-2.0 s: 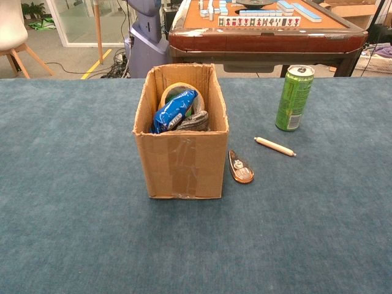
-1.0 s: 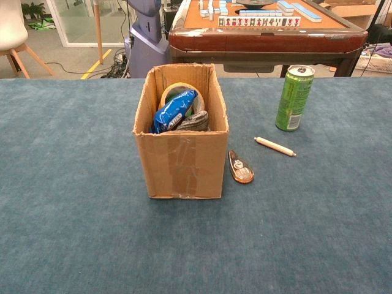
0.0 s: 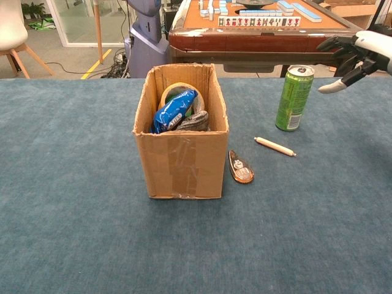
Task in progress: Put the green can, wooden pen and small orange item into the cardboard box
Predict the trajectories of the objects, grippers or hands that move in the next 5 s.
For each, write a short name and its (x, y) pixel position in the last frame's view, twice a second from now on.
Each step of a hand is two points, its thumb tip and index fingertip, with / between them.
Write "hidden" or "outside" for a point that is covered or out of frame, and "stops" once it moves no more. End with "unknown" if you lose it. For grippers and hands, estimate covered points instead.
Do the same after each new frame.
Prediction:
green drink can: (294, 98) (294, 98) (294, 98) (294, 99) (293, 82) (265, 43) (239, 14) (210, 44) (193, 113) (202, 118) (202, 118)
right robot hand: (320, 90)/(317, 48) (293, 102)/(289, 61) (288, 103)/(285, 66) (284, 100)/(285, 73) (283, 85)/(285, 62) (254, 48)/(255, 18) (231, 14)/(230, 0) (198, 38)/(200, 2) (184, 61)/(188, 10) (230, 56)/(214, 1) (311, 82)/(296, 51)

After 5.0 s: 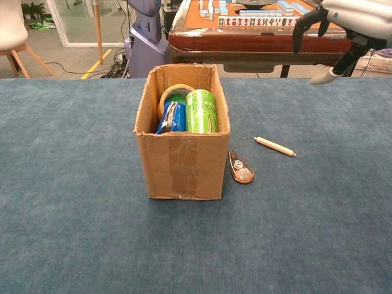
right robot hand: (311, 82)/(296, 51) (313, 91)/(304, 91) (307, 101)/(300, 114) (292, 113)/(284, 126) (276, 120)/(270, 133) (268, 125)/(261, 137) (263, 130)/(259, 143) (265, 130)/(260, 141) (270, 119)/(265, 124) (276, 137)/(268, 123) (279, 150)/(272, 133)

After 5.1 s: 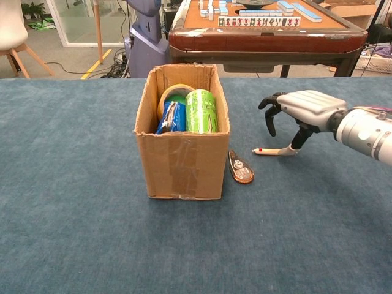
wooden pen: (274, 152) (274, 152) (275, 151) (279, 147) (277, 146) (277, 146) (277, 146) (277, 144) (274, 126) (267, 94) (235, 80)
right robot hand: (279, 153)/(273, 135) (280, 155)/(270, 135) (281, 153)/(271, 132) (286, 147)/(277, 126) (287, 149)/(276, 130) (285, 145)/(280, 137) (285, 147)/(281, 140) (283, 145)/(280, 139) (281, 126)/(278, 122) (276, 95)/(272, 89) (245, 81)/(240, 74)

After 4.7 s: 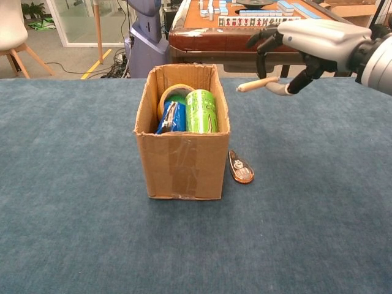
wooden pen: (258, 84) (219, 78) (193, 115) (184, 131) stops
right robot hand: (268, 85)/(263, 78) (230, 78)/(225, 71) (211, 95)/(196, 72) (220, 90)/(197, 55) (256, 82)/(235, 63) (271, 96)/(258, 98) (267, 115)/(262, 128) (266, 121)/(253, 133) (266, 126)/(248, 135) (264, 137)/(238, 144) (263, 150)/(235, 155)

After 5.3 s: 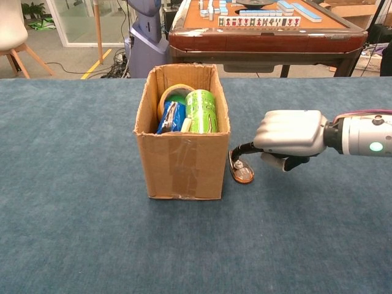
orange correction tape dispenser: (241, 168) (240, 168) (245, 167) (250, 168) stops
right robot hand: (262, 156)/(235, 160) (261, 157)/(233, 162) (267, 154)/(241, 160) (272, 152)/(253, 161) (267, 147)/(254, 156) (274, 137)/(255, 136) (287, 158)/(259, 142) (274, 166)/(245, 153) (265, 168)/(238, 157) (259, 166)/(239, 159) (259, 166)/(236, 159)

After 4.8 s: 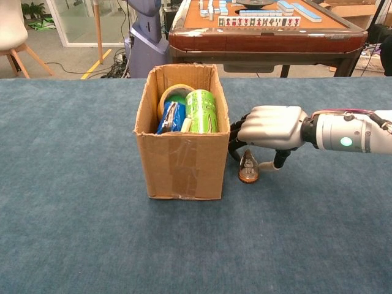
orange correction tape dispenser: (249, 167) (249, 167) (249, 167) (250, 168) (252, 165) (258, 146) (259, 100) (220, 82) (183, 118) (178, 128) (179, 129)
right robot hand: (259, 166)/(239, 160) (259, 166)/(232, 157) (260, 170)/(232, 162) (260, 167)/(241, 163) (262, 165)/(243, 160) (269, 146)/(249, 140) (273, 102)/(248, 92) (233, 86)/(210, 73) (212, 95)/(168, 53) (286, 71)/(266, 21) (344, 52)/(346, 0)

